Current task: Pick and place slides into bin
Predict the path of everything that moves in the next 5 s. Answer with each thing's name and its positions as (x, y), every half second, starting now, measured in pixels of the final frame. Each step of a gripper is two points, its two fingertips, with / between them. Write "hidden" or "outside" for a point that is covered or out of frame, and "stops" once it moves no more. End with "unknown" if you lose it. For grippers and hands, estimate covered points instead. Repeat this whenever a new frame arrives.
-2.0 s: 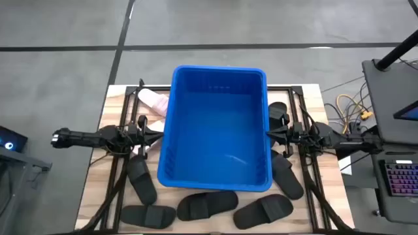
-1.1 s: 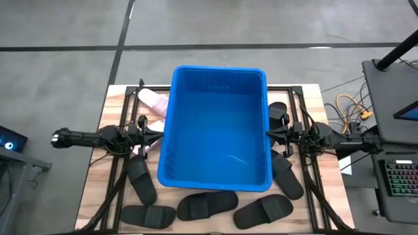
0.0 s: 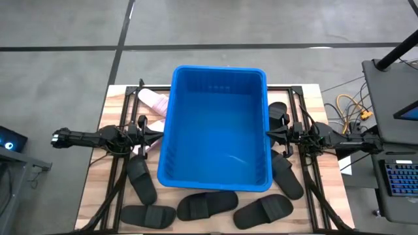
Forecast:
robot's left gripper: (162, 134)/(162, 134) (162, 134)/(162, 134) (162, 134)/(162, 134) (162, 134)/(162, 134) (162, 134)/(162, 134) (162, 134)/(162, 134) (150, 123)/(150, 123) (133, 113)/(133, 113) (139, 106)/(139, 109) (135, 100)/(134, 104) (141, 101)/(141, 105)
robot's right gripper: (266, 133)/(266, 133) (266, 133)/(266, 133) (266, 133)/(266, 133) (266, 133)/(266, 133) (266, 133)/(266, 133) (266, 133)/(266, 133) (267, 131)/(267, 131) (287, 107)/(287, 107) (297, 103)/(295, 101) (283, 97)/(286, 92) (284, 103)/(287, 98)

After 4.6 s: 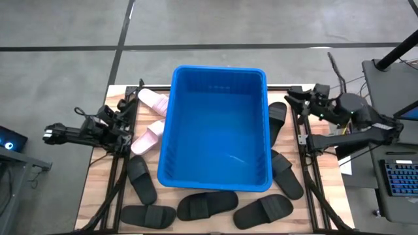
black slide sandal: (274, 125) (274, 125) (274, 125) (274, 125) (274, 125) (274, 125) (274, 125) (274, 124) (274, 121) (274, 120) (276, 115)
robot's right gripper: (283, 97)/(286, 92) (285, 105)/(288, 101) (282, 119)/(286, 114) (281, 126)/(288, 121) (281, 119)/(290, 120) (280, 111)/(288, 113) (276, 118)/(284, 117) (276, 118)/(282, 113) (278, 114)/(284, 109) (281, 111)/(283, 109) (285, 109)/(285, 108)

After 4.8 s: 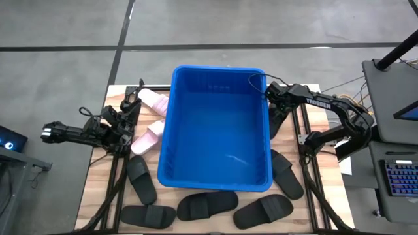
black slide sandal: (274, 120) (278, 109) (281, 97) (285, 86) (267, 92) (249, 98) (233, 104) (236, 106) (238, 108) (240, 109) (242, 110)
robot's right gripper: (282, 110)/(282, 110) (287, 99)/(287, 99) (293, 84)/(293, 84) (295, 79)/(295, 79) (283, 77)/(283, 77) (254, 81)/(254, 81) (240, 90)/(240, 90) (241, 92)/(241, 91) (242, 94)/(243, 94) (246, 99)/(246, 99) (246, 99)/(246, 99)

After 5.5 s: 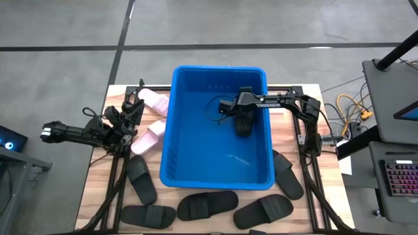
robot's right gripper: (249, 103)/(249, 103) (249, 106)/(249, 106) (251, 109)/(252, 101) (248, 113)/(251, 101) (237, 102)/(243, 91) (249, 112)/(254, 100) (273, 138)/(275, 129) (282, 147)/(289, 144) (286, 153)/(294, 153) (280, 142)/(286, 143) (282, 161)/(285, 156)

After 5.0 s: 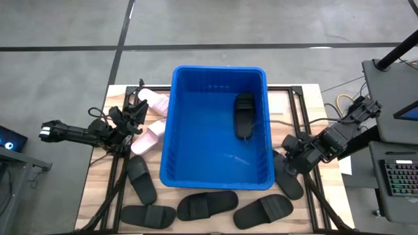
black slide sandal: (285, 174) (285, 174) (285, 174) (285, 174) (285, 174) (293, 172) (292, 170) (289, 165) (287, 159) (284, 151) (282, 136)
robot's right gripper: (282, 161)/(285, 156) (290, 168)/(290, 163) (287, 178)/(287, 167) (285, 173)/(285, 163) (281, 170)/(283, 161) (295, 160)/(295, 160) (299, 159)/(299, 159) (299, 157)/(299, 157) (295, 154)/(295, 154) (292, 148)/(292, 148) (286, 130)/(286, 130)

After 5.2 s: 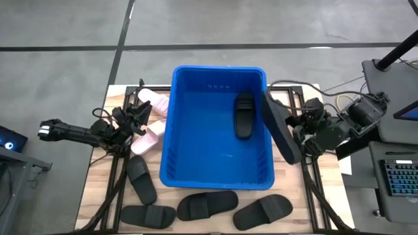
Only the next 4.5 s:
black slide sandal: (281, 128) (263, 111) (242, 102) (240, 104) (244, 105) (249, 106) (250, 108) (249, 109) (248, 111) (247, 113)
robot's right gripper: (284, 119)/(284, 119) (271, 102)/(272, 102) (251, 92)/(251, 92) (246, 92)/(246, 92) (254, 92)/(254, 92) (258, 97)/(258, 96) (256, 99)/(256, 99) (255, 100)/(256, 98) (254, 106)/(257, 100) (256, 110)/(259, 102)

